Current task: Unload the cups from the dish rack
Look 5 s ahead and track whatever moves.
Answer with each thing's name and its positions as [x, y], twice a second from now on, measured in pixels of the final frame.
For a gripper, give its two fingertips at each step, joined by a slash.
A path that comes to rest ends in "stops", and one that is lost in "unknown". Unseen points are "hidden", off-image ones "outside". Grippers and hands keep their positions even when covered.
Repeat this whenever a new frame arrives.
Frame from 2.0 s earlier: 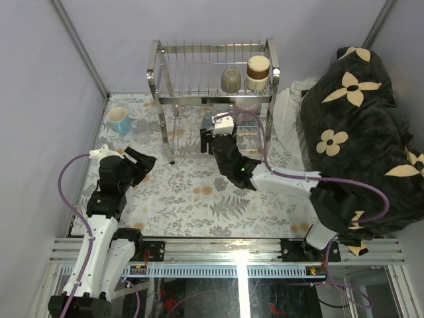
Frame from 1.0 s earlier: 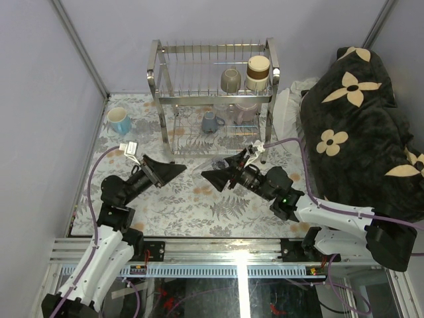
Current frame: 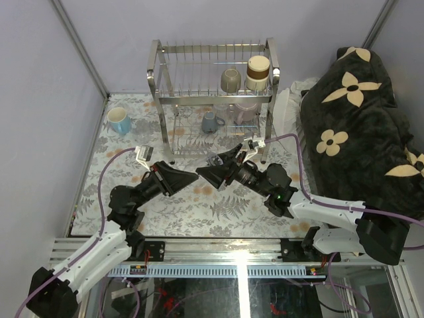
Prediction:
clear glass cup: [206, 163] [204, 165] [203, 168] [190, 164] [159, 163] hidden hidden [119, 147] stops
robot's left gripper: [199, 174]/[198, 174] [197, 174]/[197, 175] [197, 172]/[197, 172] [189, 164]/[189, 164] [154, 162]/[154, 161] [119, 155]/[120, 155] [116, 138]/[116, 138] [118, 138]/[118, 137] [114, 142]/[119, 136] [112, 137]/[120, 127] [141, 145]/[150, 134]
robot's right gripper: [197, 168]/[204, 158] [198, 170]/[202, 160] [200, 172]/[206, 159] [221, 169]/[231, 157] [238, 178]/[253, 166] [245, 183]/[260, 171] [245, 183]/[260, 172] [244, 183]/[260, 172] [243, 183]/[259, 173] [243, 182]/[260, 172] [242, 179]/[262, 171]

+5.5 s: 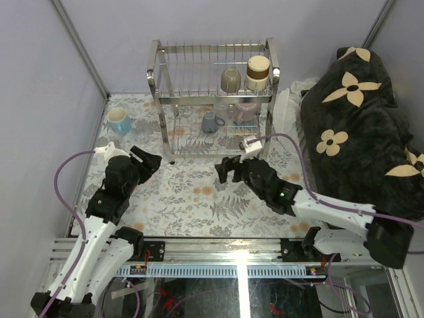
robot's left gripper: [150, 165]/[159, 156] [150, 168]/[160, 160] [152, 169]/[162, 161] [153, 169]/[163, 161] stops
robot's right gripper: [216, 165]/[237, 157] [191, 148]/[212, 141] [198, 134]/[218, 130] [199, 122]/[220, 120] [198, 121]/[218, 119] [202, 120]/[217, 119] [203, 124]/[218, 123] [202, 131]/[217, 129] [199, 133]/[214, 130] stops

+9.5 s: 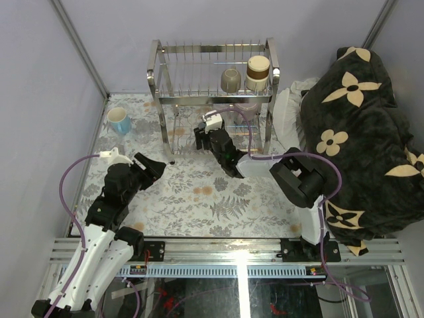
grey-blue mug: [207, 129] [212, 137] [226, 144] [222, 154] [219, 157] [216, 157] [213, 157] [212, 158] [213, 159] [206, 157] [187, 153]
robot's left gripper: [154, 171]/[165, 164] [155, 171]/[165, 164] [173, 169]/[180, 163] [191, 167]/[192, 166] [208, 170]/[210, 173] [208, 167]/[210, 172] [208, 166]/[209, 169] [208, 164]/[209, 166] [208, 163]/[208, 163] [205, 163]/[205, 163] [193, 157]/[193, 157]
robot's right gripper: [197, 134]/[211, 128] [201, 141]/[217, 135] [217, 145]/[230, 140] [218, 155]/[226, 150] [213, 156]/[220, 151] [211, 157]/[215, 153] [209, 157]/[212, 154] [207, 158]/[210, 155] [209, 157]/[210, 154] [211, 162]/[214, 158] [219, 162]/[224, 156]

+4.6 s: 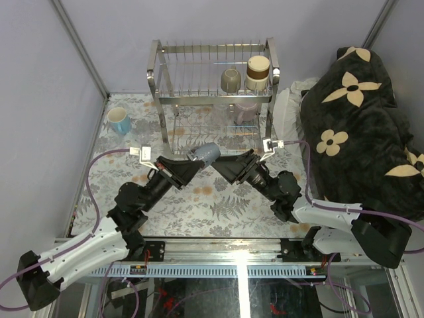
grey-blue mug: [204, 156] [181, 152] hidden hidden hidden hidden [131, 146] stops
robot's left gripper: [202, 160]/[203, 160] [183, 155]/[183, 155] [146, 169]/[147, 169] [143, 166]/[143, 166] [135, 147]/[136, 146] [137, 141]/[138, 140] [136, 144]/[136, 144] [133, 144]/[136, 142] [129, 144]/[138, 136] [123, 140]/[135, 128] [135, 152]/[145, 140]
robot's right gripper: [212, 161]/[215, 157] [223, 162]/[230, 156] [237, 170]/[250, 163] [246, 172]/[261, 164] [249, 175]/[264, 166] [248, 175]/[264, 167] [247, 175]/[262, 168] [247, 176]/[262, 168] [246, 176]/[262, 168] [245, 176]/[261, 168] [234, 175]/[252, 169]

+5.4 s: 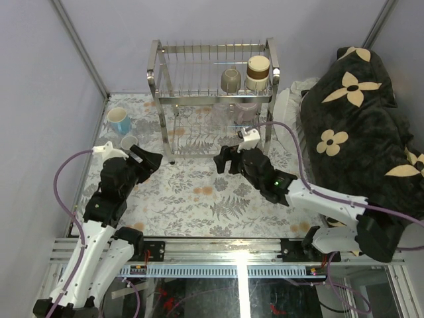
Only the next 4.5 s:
robot's left gripper: [149, 164]/[161, 154] [158, 167]/[171, 159] stops
robot's right gripper: [215, 157]/[234, 153] [207, 146]/[227, 143] [213, 145]/[233, 143] [218, 135]/[237, 135] [220, 124]/[239, 124] [227, 119]/[245, 119] [235, 115]/[250, 116] [241, 118]/[246, 118] [242, 118]/[246, 119] [241, 123]/[244, 123]

